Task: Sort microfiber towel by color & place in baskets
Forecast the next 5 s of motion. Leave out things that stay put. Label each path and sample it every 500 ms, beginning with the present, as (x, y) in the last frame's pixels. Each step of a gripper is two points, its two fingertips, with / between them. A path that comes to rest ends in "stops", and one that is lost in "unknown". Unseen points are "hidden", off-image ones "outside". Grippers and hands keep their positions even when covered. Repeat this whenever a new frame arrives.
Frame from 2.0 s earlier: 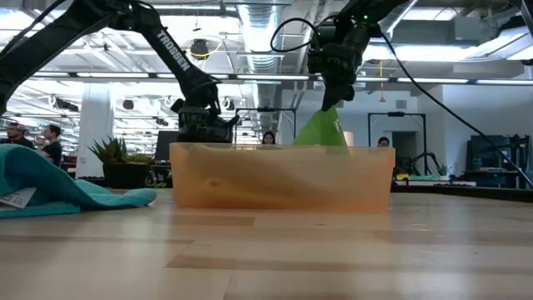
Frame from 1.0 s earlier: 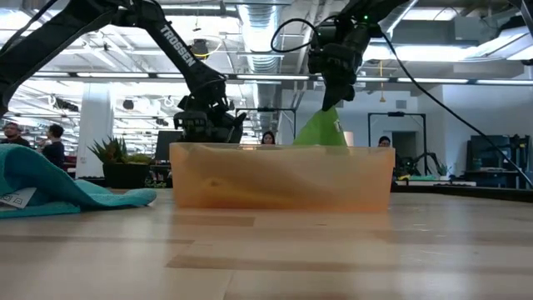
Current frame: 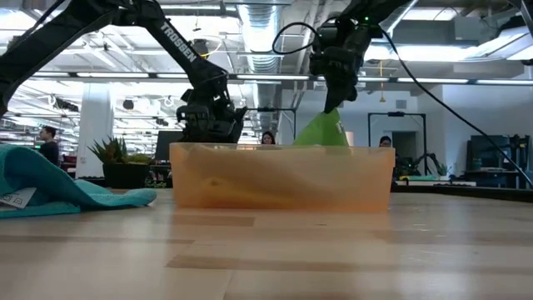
robot's left gripper: (194, 176)/(194, 176) (201, 165)/(201, 165) (198, 165)/(198, 165) (196, 167)/(197, 166) (201, 167)/(204, 165) (206, 160)/(210, 154) (208, 142)/(211, 136) stops
robot's right gripper: (327, 112)/(327, 112) (331, 117)/(331, 117) (338, 121)/(338, 121) (333, 120)/(335, 120) (330, 119)/(337, 121) (344, 145)/(357, 151) (351, 164)/(366, 169) (349, 176)/(365, 180) (351, 185)/(368, 190) (347, 185)/(363, 189) (345, 192)/(351, 193)

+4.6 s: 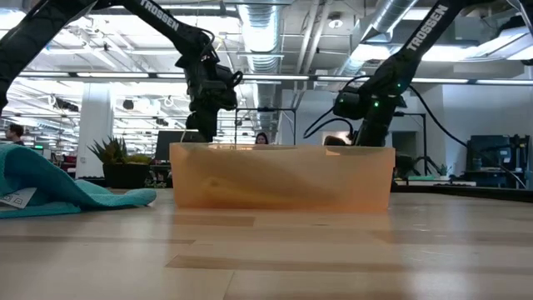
green microfiber towel: hidden hidden hidden hidden hidden (256, 168) (243, 172) (234, 178) hidden (227, 183) (227, 183)
robot's left gripper: (211, 141)/(214, 135) (212, 141)/(214, 135) (211, 141)/(213, 135) (210, 132)/(213, 126) (206, 111)/(209, 106) (201, 103)/(205, 97) stops
robot's right gripper: (345, 184)/(361, 188) (345, 190)/(347, 190) (321, 160)/(322, 160) (294, 134)/(294, 134) (280, 122)/(280, 122) (265, 109)/(266, 109) (242, 124)/(243, 124) (211, 143)/(212, 143) (210, 145)/(216, 149) (240, 122)/(251, 134) (264, 155)/(275, 166)

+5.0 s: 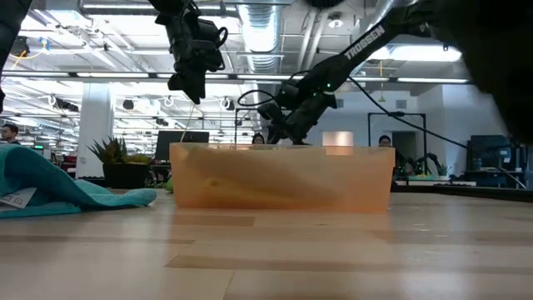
robot's left gripper: (199, 103)/(203, 98) (199, 103)/(203, 98) (199, 103)/(203, 98) (189, 103)/(193, 97) (190, 103)/(194, 97) (190, 103)/(194, 97) (191, 103)/(194, 97) (200, 127)/(203, 123) (205, 142)/(204, 139) (208, 143)/(205, 144) (209, 146)/(206, 146)
robot's right gripper: (264, 155)/(275, 166) (257, 155)/(268, 165) (261, 129)/(271, 135) (248, 133)/(258, 140) (261, 164)/(273, 170) (253, 171)/(264, 180) (253, 170)/(266, 179) (266, 123)/(275, 132) (280, 59)/(284, 68) (283, 51)/(286, 61) (284, 52)/(286, 61)

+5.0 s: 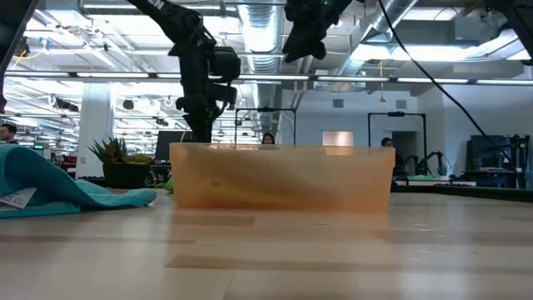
robot's left gripper: (209, 146)/(206, 146) (211, 146)/(210, 144) (211, 146)/(210, 144) (209, 146)/(209, 145) (216, 145)/(218, 141) (220, 172)/(225, 168) (212, 190)/(220, 192) (209, 192)/(216, 194) (207, 193)/(209, 194) (208, 193)/(208, 193) (224, 170)/(224, 170)

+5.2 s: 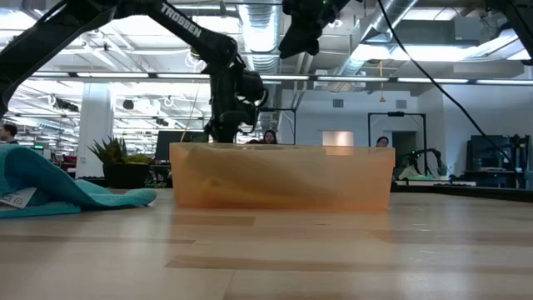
green microfiber towel: hidden (229, 142) (242, 111) (253, 89) (263, 73) (250, 127) (251, 138) (252, 147) (252, 153) stops
robot's left gripper: (226, 160)/(227, 160) (228, 142)/(228, 142) (241, 111)/(241, 111) (257, 75)/(257, 75) (265, 69)/(265, 68) (253, 121)/(253, 121) (252, 135)/(253, 134) (253, 135)/(257, 130) (234, 95)/(241, 89) (161, 74)/(169, 66) (26, 70)/(34, 66)
robot's right gripper: (280, 50)/(281, 57) (299, 37)/(299, 44) (329, 18)/(327, 26) (350, 9)/(346, 17) outside/(350, 3) outside outside outside outside outside outside

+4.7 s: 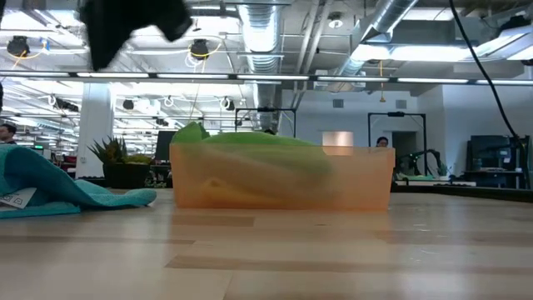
teal microfiber towel: (50, 187) (50, 187) (50, 187) (50, 187) (50, 187) (51, 190) (52, 194) stops
robot's left gripper: (97, 72)/(105, 67) (51, 89)/(62, 80) (59, 130)/(77, 121) (15, 135)/(36, 128) (25, 146)/(46, 141) outside/(7, 199) (16, 149)/(16, 149) (10, 146)/(18, 143) (19, 151)/(36, 149) (10, 171)/(27, 173) outside

